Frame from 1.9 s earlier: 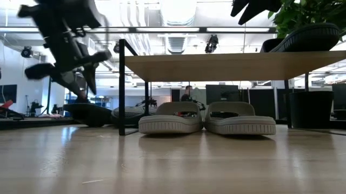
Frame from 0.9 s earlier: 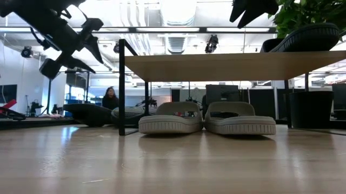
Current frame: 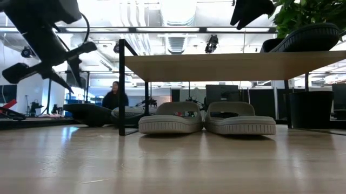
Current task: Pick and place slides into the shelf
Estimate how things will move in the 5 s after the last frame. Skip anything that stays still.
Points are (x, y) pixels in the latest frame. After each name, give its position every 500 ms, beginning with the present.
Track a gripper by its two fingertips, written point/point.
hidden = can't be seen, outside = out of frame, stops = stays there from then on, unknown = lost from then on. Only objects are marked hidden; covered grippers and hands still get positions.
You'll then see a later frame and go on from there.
black slide sandal: (91, 115) (91, 115) (91, 115) (91, 115) (91, 115) (93, 114) (106, 92) (126, 57) (147, 22) (188, 2) (244, 2)
robot's left gripper: (76, 90)/(82, 87) (61, 95)/(78, 88) (61, 103)/(77, 95) (61, 111)/(76, 101) (67, 106)/(79, 96) (73, 103)/(82, 96) (82, 98)/(84, 97) (93, 72)/(95, 71) outside outside outside
robot's right gripper: (232, 26)/(237, 30) (231, 25)/(236, 29) (231, 25)/(236, 29) (231, 25)/(236, 29) (231, 25)/(235, 29) (231, 26)/(235, 29) (231, 26)/(236, 30) (232, 27)/(236, 30) (232, 29)/(236, 31) (232, 15)/(237, 16) (227, 3)/(232, 5)

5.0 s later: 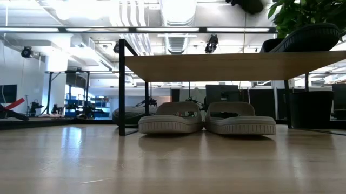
black slide sandal: (244, 2) (170, 57) (112, 96) (120, 97) (120, 97) (120, 97) (145, 97) (162, 120) (165, 113) (154, 124) (151, 127)
robot's left gripper: outside outside outside outside outside (97, 31)/(115, 11) (97, 22)/outside outside outside (45, 101)/(64, 99) (54, 61)/(72, 50)
robot's right gripper: (227, 3)/(232, 5) (222, 12)/(225, 12) (218, 18)/(221, 18) (220, 24)/(223, 23) (222, 25)/(224, 24) (222, 26)/(224, 25) (223, 28)/(225, 27) (223, 29)/(226, 27) (223, 29)/(226, 27) (222, 29)/(225, 27) (225, 32)/(228, 32)

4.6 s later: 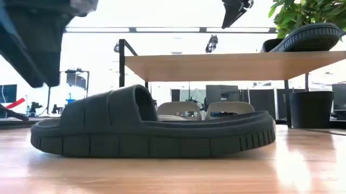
black slide sandal: (151, 127) (151, 127) (151, 127) (143, 128) (99, 128) (58, 125) (58, 125) (58, 125) (58, 125) (58, 125) (67, 91)
robot's left gripper: (40, 87)/(55, 86) (36, 72)/(56, 63) (117, 45)/(149, 21) (173, 78)/(210, 47) (33, 93)/(58, 90) (68, 39)/(73, 24) (60, 68)/(59, 67) (76, 78)/(79, 83) (78, 84)/(82, 85) (76, 97)/(79, 103) (80, 102)/(82, 106)

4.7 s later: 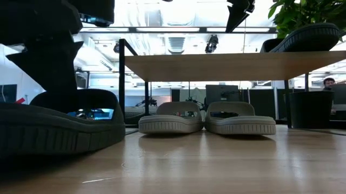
black slide sandal: (58, 124) (73, 69) (88, 13) (156, 14) (216, 15) (234, 31) (231, 43) (234, 43) (236, 44) (247, 42) (261, 39)
robot's left gripper: (76, 100)/(79, 107) (73, 104)/(73, 105) outside (163, 5)/(163, 5) (203, 17)/(203, 17) (220, 43)/(221, 43) (218, 43)/(229, 43) (209, 22)/(220, 19) (204, 44)/(207, 45) (219, 47)/(220, 46) (220, 41)/(221, 41)
robot's right gripper: (227, 33)/(229, 32) (227, 34)/(229, 33) (227, 34)/(229, 33) (230, 19)/(233, 18) (252, 6)/(257, 5) (254, 6)/(258, 6) (248, 12)/(252, 11) (247, 15)/(251, 13) stops

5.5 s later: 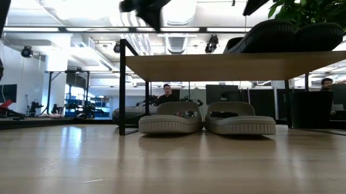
black slide sandal: (138, 116) (138, 116) (138, 116) (138, 116) (138, 116) (137, 116) (134, 115) (131, 114) (129, 114) stops
robot's left gripper: (158, 32)/(159, 32) (119, 58)/(125, 59) (111, 90)/(118, 89) (120, 98)/(126, 93) (124, 110)/(129, 105) (127, 112)/(131, 106) (130, 108)/(132, 105) (126, 92)/(126, 92) (114, 89)/(114, 89) (123, 109)/(129, 101) (129, 114)/(136, 105)
robot's right gripper: (244, 16)/(247, 16) (217, 6)/(222, 5) (193, 40)/(199, 43) (192, 55)/(198, 57) (193, 57)/(198, 58) (194, 57)/(199, 59) (194, 57)/(199, 59) (194, 57)/(199, 59) (193, 57)/(198, 58) (194, 57)/(200, 59) (196, 58)/(202, 60)

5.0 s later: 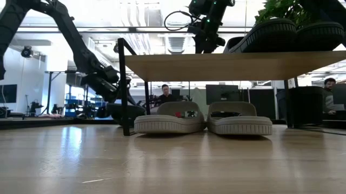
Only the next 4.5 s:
black slide sandal: (126, 114) (126, 114) (130, 114) (121, 83) (105, 70) (90, 85) (84, 109) (79, 117) stops
robot's left gripper: (129, 114)/(136, 105) (131, 118)/(137, 107) (136, 111)/(137, 106) (124, 89)/(125, 87) (103, 54)/(102, 55) (98, 73)/(97, 76) (96, 111)/(95, 113) (83, 108)/(88, 104) (70, 95)/(79, 98) (67, 102)/(73, 109)

